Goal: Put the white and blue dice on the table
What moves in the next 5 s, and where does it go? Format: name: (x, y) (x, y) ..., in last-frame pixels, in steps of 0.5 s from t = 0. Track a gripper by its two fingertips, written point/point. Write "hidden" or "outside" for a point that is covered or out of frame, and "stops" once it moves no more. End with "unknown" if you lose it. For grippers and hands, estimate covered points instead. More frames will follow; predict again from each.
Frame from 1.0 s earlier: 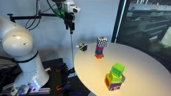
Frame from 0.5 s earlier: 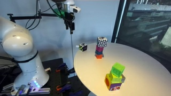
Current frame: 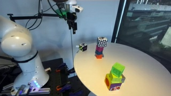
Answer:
gripper: (74, 34)/(70, 30) (81, 32)/(78, 29) (86, 29)/(84, 27) (91, 28)/(89, 26) (94, 29)/(92, 27) (98, 32)/(96, 30) (101, 35)/(99, 32) (103, 37)/(101, 35) (104, 38)/(102, 36) (104, 39)/(102, 37) (104, 41)/(101, 39)

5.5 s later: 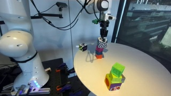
white and blue patterned dice: (102, 43) (101, 41) (102, 37) (107, 38) (112, 45) (117, 53) (122, 57) stops
gripper: (104, 41)/(102, 40) (102, 39)/(101, 38) (103, 35)/(102, 35) (107, 36)/(107, 35) (111, 37)/(110, 36) (111, 35)/(110, 34) (110, 35)/(109, 34) (106, 35)/(105, 34) (102, 34)/(100, 33) (96, 34)/(94, 32) (91, 33)/(89, 31)

